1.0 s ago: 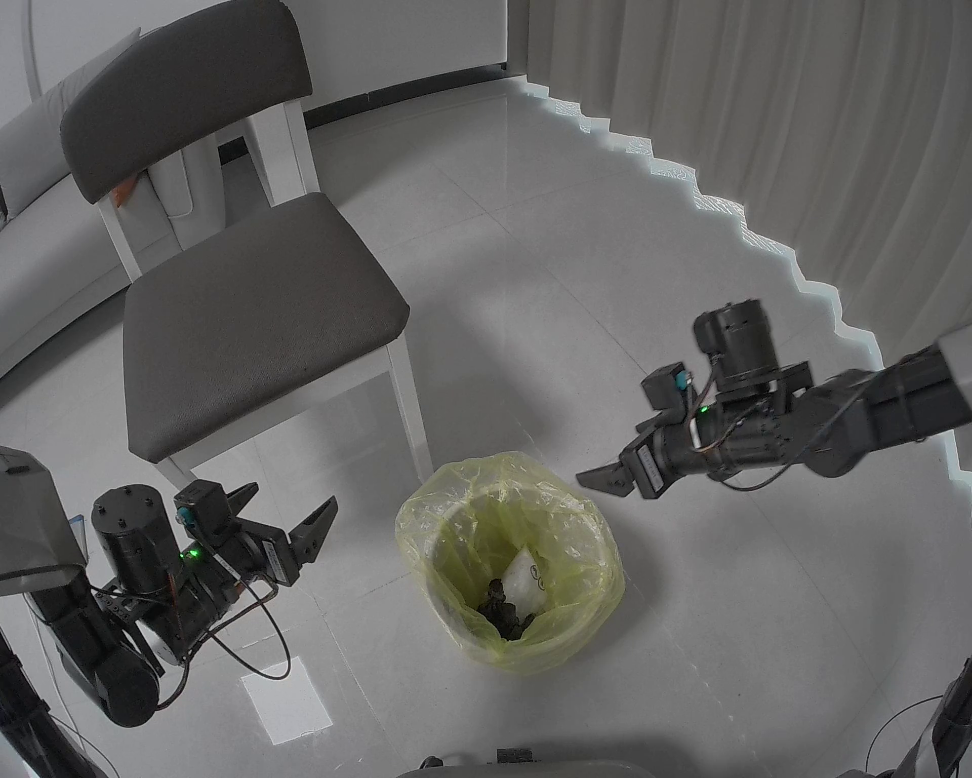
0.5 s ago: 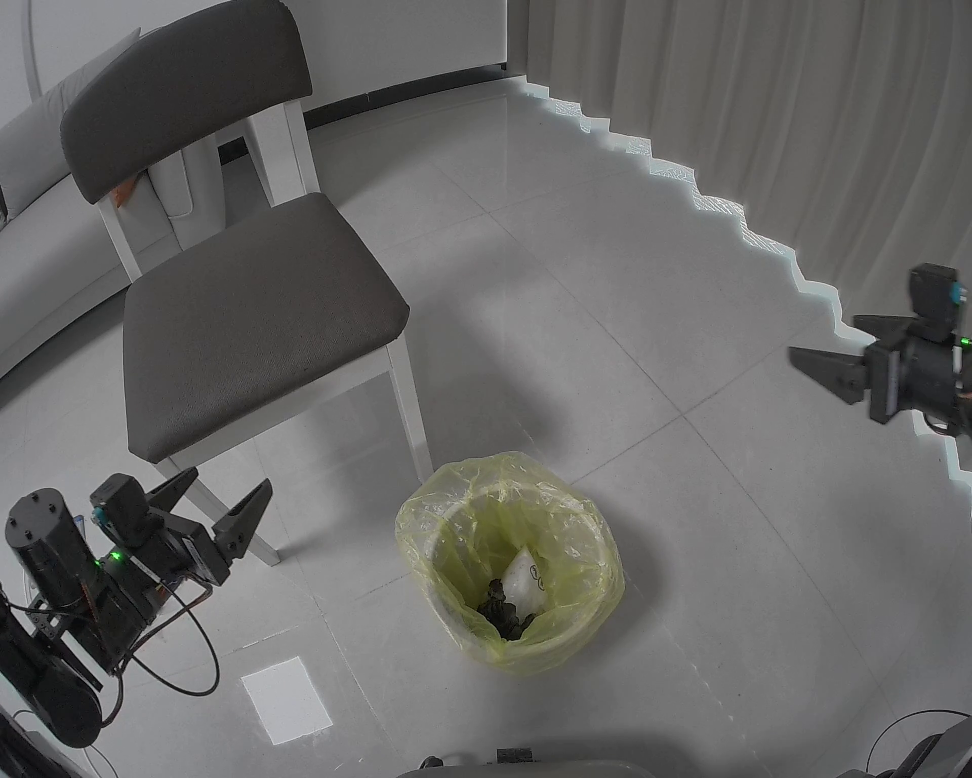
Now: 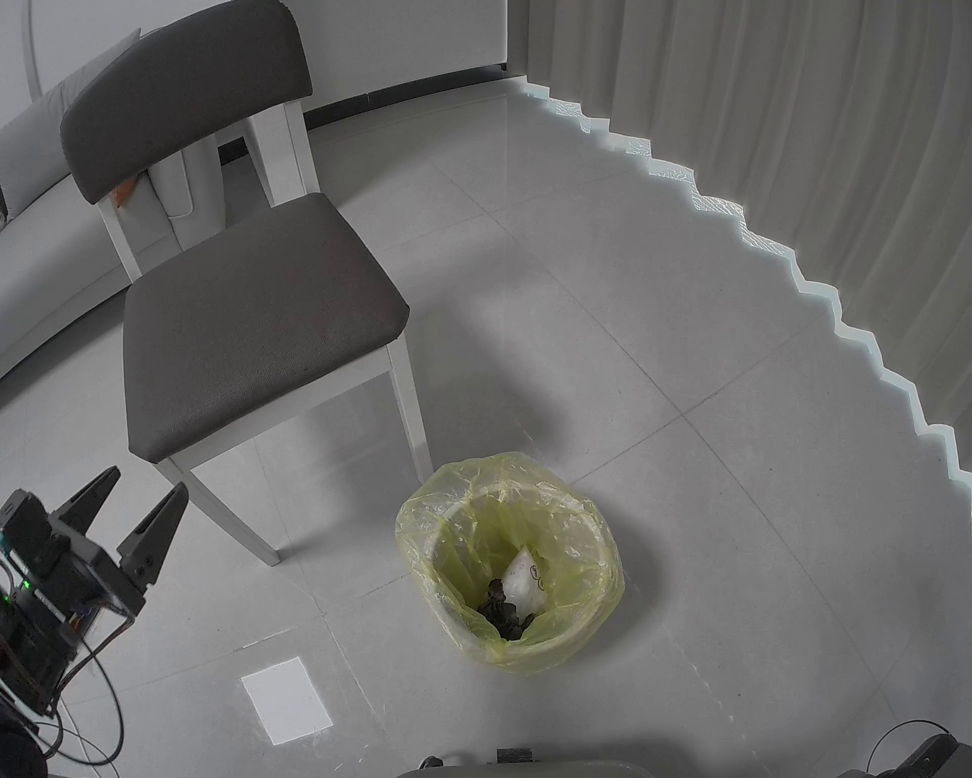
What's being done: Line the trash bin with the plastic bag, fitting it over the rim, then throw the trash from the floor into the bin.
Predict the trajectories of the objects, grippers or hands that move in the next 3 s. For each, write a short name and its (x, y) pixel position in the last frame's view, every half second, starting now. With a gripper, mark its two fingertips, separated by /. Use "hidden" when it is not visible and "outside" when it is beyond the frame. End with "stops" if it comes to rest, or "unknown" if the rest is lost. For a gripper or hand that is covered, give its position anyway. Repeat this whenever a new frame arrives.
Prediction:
robot's left gripper: (121, 478)/(187, 499) (50, 571)/(105, 610) (36, 631)/(98, 675) (58, 657)/(125, 693) stops
robot's right gripper: outside outside (936, 634)/outside (934, 635)/outside (942, 625)/outside (918, 651)/(969, 618) (920, 648)/(971, 618)

